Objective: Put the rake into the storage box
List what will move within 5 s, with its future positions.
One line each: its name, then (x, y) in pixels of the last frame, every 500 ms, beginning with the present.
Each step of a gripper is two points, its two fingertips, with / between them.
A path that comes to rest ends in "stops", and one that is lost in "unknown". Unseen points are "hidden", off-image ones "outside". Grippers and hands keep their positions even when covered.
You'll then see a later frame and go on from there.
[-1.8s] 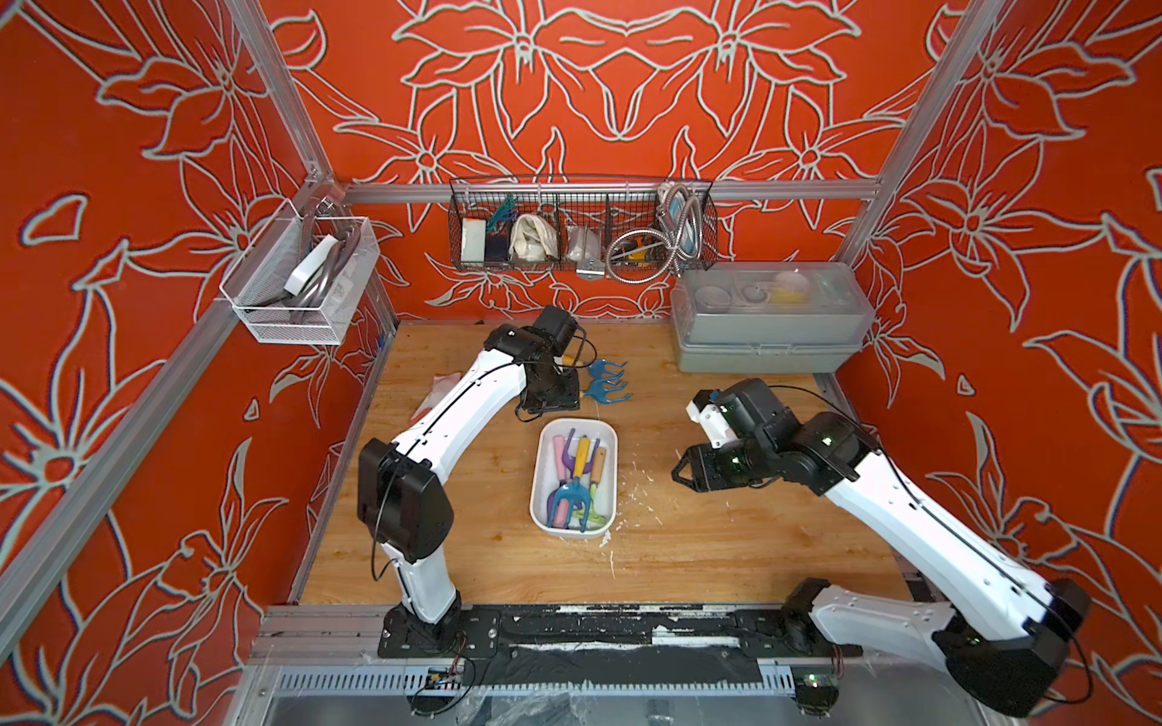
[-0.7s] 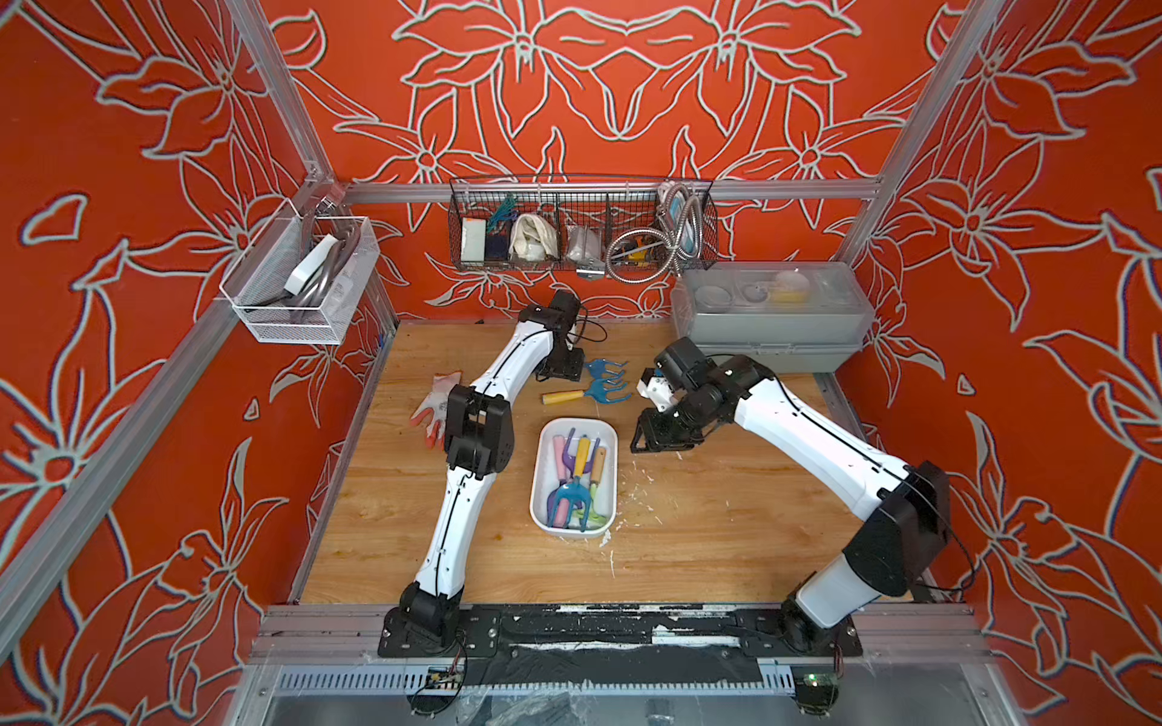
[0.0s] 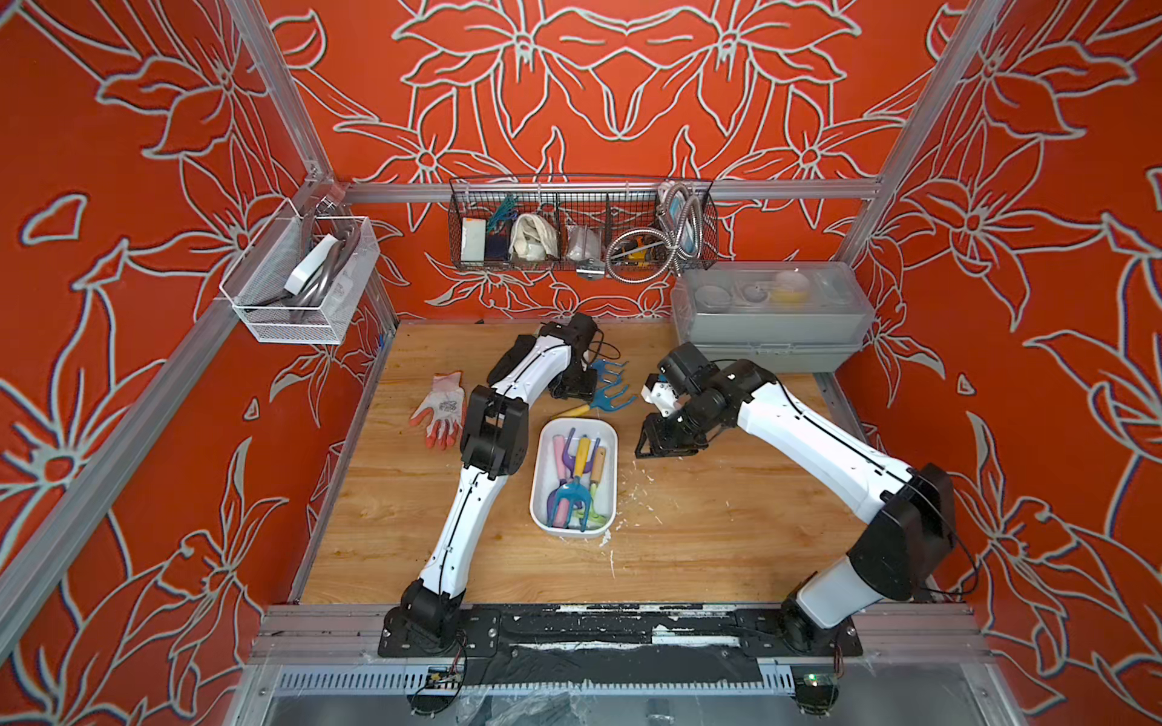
blue rake with yellow handle: (596, 405) (626, 425) (641, 436) stops
blue rake with yellow handle: (592, 372) (623, 393) (638, 403) (641, 403) (639, 403) (641, 405) (641, 405) (641, 405) (645, 408) (646, 410) (663, 415)
robot's left gripper: (570, 397)/(591, 400) (617, 422)/(638, 427) (628, 401)/(651, 403) (588, 395)/(613, 393) (532, 416)/(558, 410) (516, 421)/(542, 414) (519, 423)/(545, 416) (520, 427)/(545, 419) (521, 429)/(546, 421) (524, 432)/(549, 423) (518, 444)/(543, 434)
robot's right gripper: (639, 455)/(656, 454) (660, 474)/(677, 474) (675, 463)/(693, 465) (651, 447)/(665, 449) (618, 441)/(629, 442) (605, 427)/(619, 422) (620, 428)/(631, 418) (619, 439)/(630, 429) (620, 437)/(627, 431) (620, 399)/(624, 395) (625, 435)/(634, 427)

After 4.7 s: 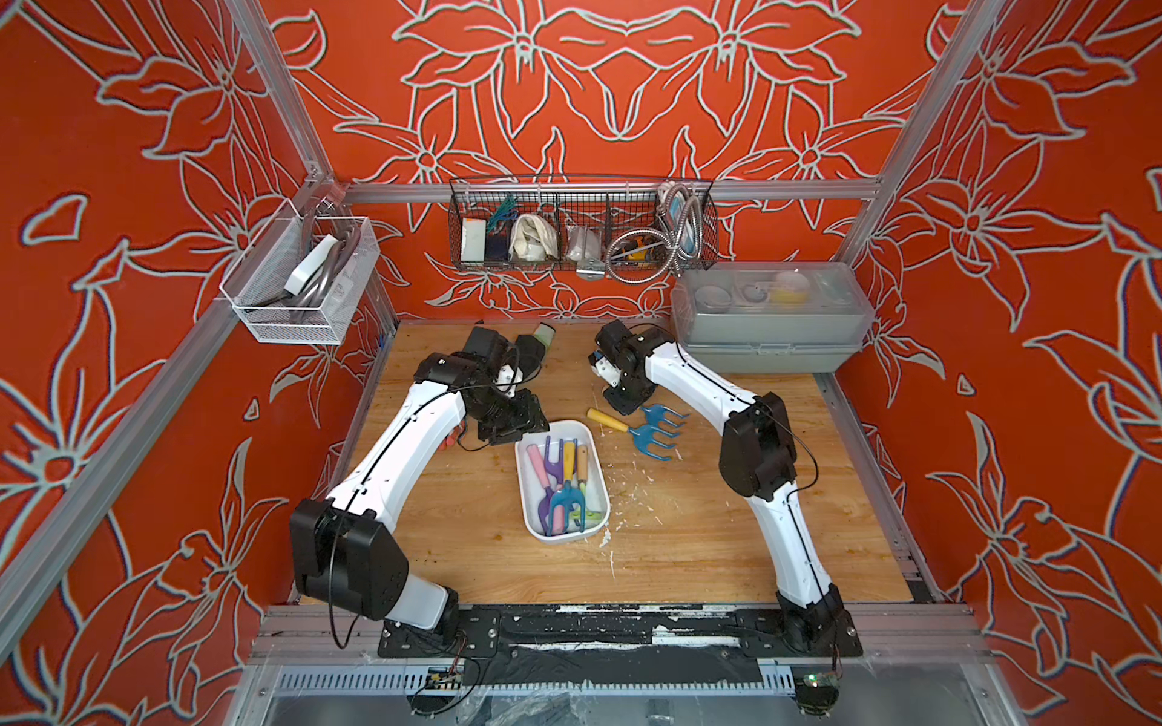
blue rake with yellow handle: (634, 432) (634, 432) (634, 432) (630, 443) (637, 428) (628, 454) (584, 467) (556, 474) (548, 481) stops
blue rake with yellow handle: (646, 410) (674, 417) (675, 417) (675, 417) (675, 417) (675, 417) hidden hidden hidden (675, 417) (675, 417)
robot's left gripper: (523, 436)/(548, 428) (515, 453)/(540, 443) (514, 455)/(539, 445) (514, 455)/(539, 445) (508, 463)/(533, 451) (500, 486)/(524, 472) (491, 499)/(516, 484) (489, 502)/(514, 486) (491, 501)/(516, 485) (502, 480)/(527, 465) (518, 459)/(542, 446)
robot's right gripper: (622, 410)/(630, 404) (620, 426)/(629, 419) (609, 425)/(618, 418) (611, 432)/(616, 428) (621, 410)/(627, 407) (614, 429)/(621, 427) (572, 448)/(580, 448) (545, 454)/(553, 454) (549, 433)/(564, 432) (615, 393)/(629, 390) (650, 406)/(671, 399)

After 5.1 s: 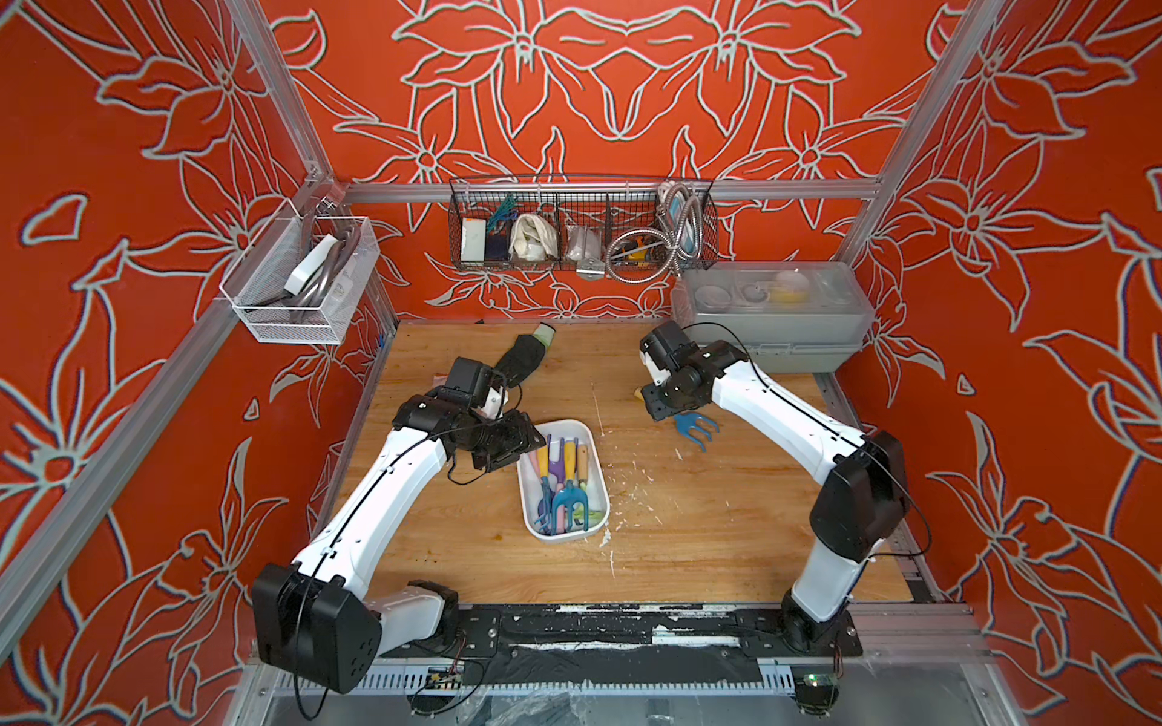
blue rake with yellow handle: (675, 417) (675, 417) (675, 417) (674, 419) (663, 434) (663, 434) (650, 445) (616, 469) (574, 472) stops
robot's left gripper: (520, 456)/(544, 442) (521, 444)/(543, 431) (518, 445)/(540, 431) (518, 445)/(539, 431) (514, 450)/(536, 435) (507, 464)/(529, 448) (504, 472)/(526, 455) (502, 474)/(524, 457) (497, 488)/(519, 471) stops
robot's right gripper: (652, 408)/(673, 399) (654, 413)/(673, 404) (650, 401)/(668, 393) (648, 411)/(660, 406) (647, 417)/(654, 415) (651, 413)/(658, 413) (655, 419)/(663, 420) (593, 443)/(601, 442) (560, 446)/(569, 446) (559, 441)/(567, 441) (560, 448)/(576, 448)

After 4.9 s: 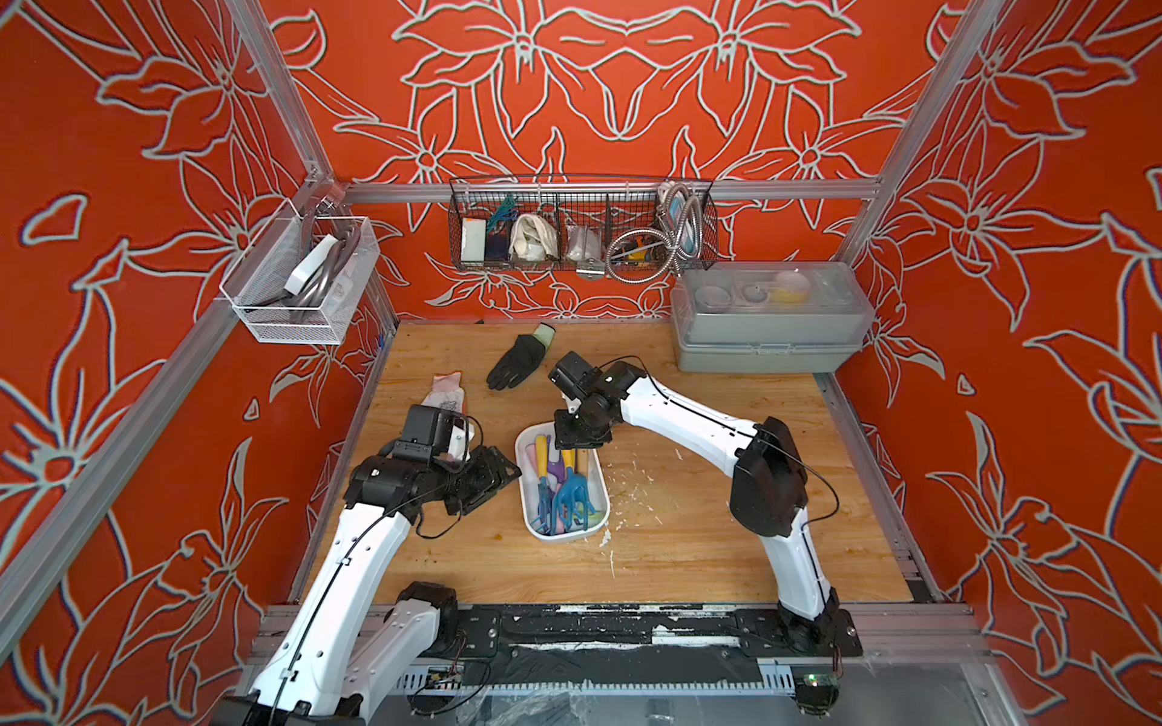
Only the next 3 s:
robot's left gripper: (497, 490)/(520, 472) (488, 463)/(512, 446) (436, 426)/(481, 404) (422, 443)/(468, 429) (425, 442)/(469, 429) (442, 439)/(484, 432) (442, 436)/(485, 430)
robot's right gripper: (558, 447)/(574, 446) (577, 402)/(593, 400) (659, 370)/(706, 359) (732, 405)/(781, 402) (755, 441)/(803, 446) (743, 432)/(788, 433) (743, 427)/(788, 428)

